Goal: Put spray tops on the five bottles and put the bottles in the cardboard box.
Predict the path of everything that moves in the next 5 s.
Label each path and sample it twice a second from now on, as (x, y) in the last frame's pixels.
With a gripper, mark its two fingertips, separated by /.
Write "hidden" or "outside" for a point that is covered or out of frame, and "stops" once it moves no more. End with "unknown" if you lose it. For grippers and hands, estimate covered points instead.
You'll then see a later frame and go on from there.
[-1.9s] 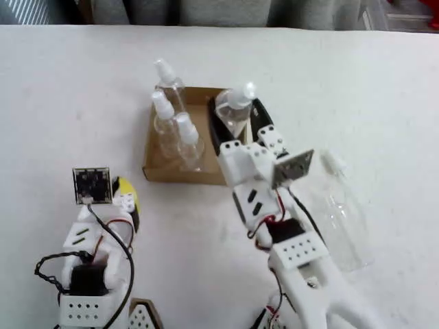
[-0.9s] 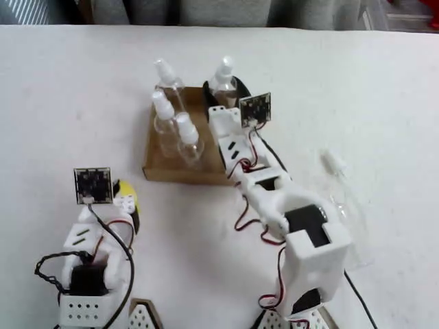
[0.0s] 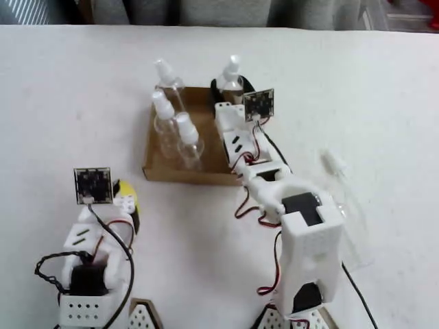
right gripper: (214, 79)/(241, 75) (213, 78)/(239, 75) (212, 79)/(239, 76) (214, 80)/(240, 77) (214, 79)/(240, 76) (215, 78)/(242, 74) (215, 82)/(248, 77) (216, 79)/(255, 76) (219, 71)/(260, 71) (222, 64)/(265, 66) (225, 51)/(271, 55)

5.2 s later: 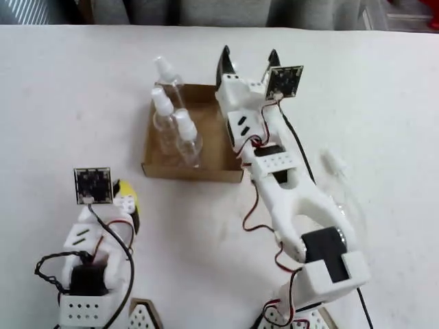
right gripper: (226, 45)/(274, 49) (267, 38)/(303, 41) (329, 84)/(335, 86) (333, 171)/(340, 171) (335, 188)/(344, 190) (335, 168)/(357, 171) (328, 162)/(350, 165) (332, 162)/(344, 164) (313, 172)/(325, 173) (294, 182)/(306, 181) (275, 191)/(287, 190)

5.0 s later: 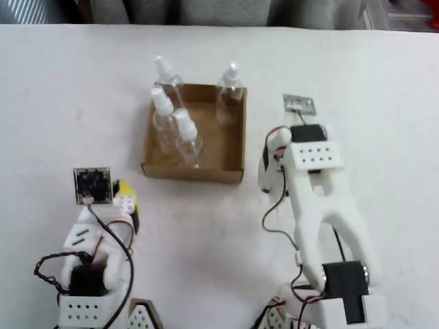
white spray top with tube: hidden (279, 218) (279, 218) (279, 218) (279, 218) (279, 218) (279, 218) (278, 218) (271, 218) (265, 218) (240, 221)
left gripper: (118, 180)/(121, 180) (118, 180)/(121, 180) (124, 180)/(127, 180) (153, 184)/(156, 185) (199, 190)/(202, 191) (252, 200)/(272, 212) (270, 200)/(296, 212) (270, 200)/(294, 209) (266, 201)/(284, 208) (261, 201)/(273, 207) (238, 204)/(249, 209)
right gripper: (275, 191)/(287, 190) (273, 204)/(288, 202) (277, 200)/(297, 200) (320, 199)/(339, 204) (346, 207)/(364, 215) (350, 212)/(367, 221) (348, 212)/(365, 221) (348, 212)/(365, 221) (347, 212)/(364, 221) stops

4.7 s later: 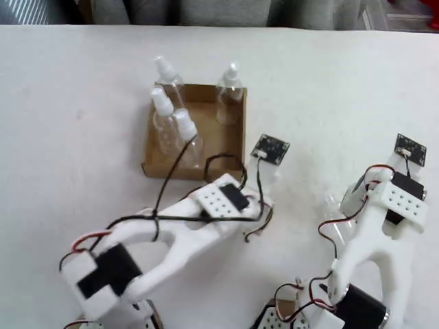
white spray top with tube: (262, 218) (225, 223) (189, 227) (152, 232) stops
clear plastic bottle: (346, 234) (343, 231) (339, 229) (335, 226) (333, 225) (333, 225) (333, 225) (333, 225) (333, 225) hidden hidden
left gripper: (259, 202)/(269, 207) (224, 205)/(236, 210) (188, 209)/(202, 214) (152, 213)/(169, 217) (153, 217)/(169, 221) (155, 215)/(170, 219) stops
right gripper: (346, 212)/(364, 221) (343, 212)/(363, 220) (339, 213)/(362, 220) (335, 214)/(361, 220) (323, 235)/(354, 240) (320, 232)/(352, 236) (318, 225)/(351, 229) (319, 216)/(352, 221) (317, 215)/(349, 219) (313, 215)/(344, 218) (313, 209)/(344, 211)

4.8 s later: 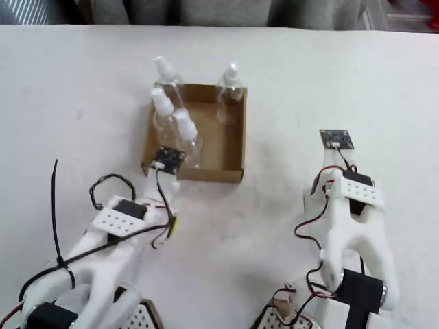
white spray top with tube: (155, 233) (155, 233) (155, 233) (155, 233) (155, 233) (155, 233) (155, 233) (157, 229) (163, 173) (174, 87) (213, 17)
clear plastic bottle: hidden hidden (343, 185) (326, 167) (306, 145) (318, 110) (315, 118) (311, 140) (311, 146) (299, 145) (260, 141)
left gripper: (156, 216)/(171, 220) (156, 216)/(171, 220) (156, 216)/(171, 220) (156, 216)/(171, 220) (156, 216)/(171, 220) (156, 216)/(171, 220) (156, 216)/(171, 220) (159, 211)/(175, 215) (161, 153)/(180, 158) (170, 64)/(196, 71) (208, 0)/(239, 0)
right gripper: (311, 216)/(340, 218) (317, 198)/(349, 201) (323, 179)/(357, 184) (306, 156)/(342, 159) (285, 132)/(320, 132) (300, 94)/(336, 95) (299, 101)/(333, 103) (295, 124)/(328, 128) (295, 132)/(327, 136) (283, 132)/(314, 134) (241, 132)/(272, 127)

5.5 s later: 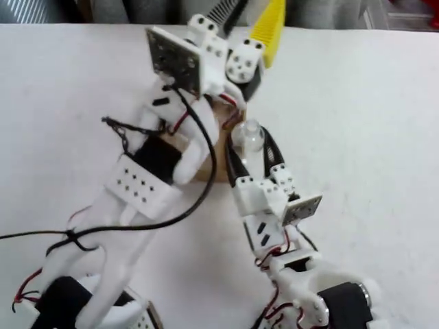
white spray top with tube: (254, 17) (272, 21) (255, 41) (255, 38) (253, 32) (247, 41) (245, 76) (246, 108) (247, 113) (245, 117) (243, 124)
clear plastic bottle: (248, 141) (247, 142) (247, 142) (247, 142) (247, 143) (247, 143) (247, 143) (247, 145) (247, 145) (244, 147) (243, 149)
left gripper: (252, 0)/(283, 0) (270, 0)/(296, 1) (250, 19)/(274, 23) (248, 16)/(273, 20) (246, 10)/(272, 11) (238, 21)/(264, 22) (238, 59)/(261, 61) (244, 92)/(264, 97) (244, 97)/(265, 104) (243, 100)/(263, 106) (243, 106)/(261, 114)
right gripper: (229, 133)/(261, 126) (227, 135)/(259, 126) (226, 135)/(260, 126) (226, 136)/(259, 127) (226, 136)/(259, 127) (226, 136)/(259, 127) (227, 137)/(260, 128) (228, 138)/(261, 130) (228, 139)/(262, 132) (226, 140)/(261, 134) (225, 142)/(260, 136)

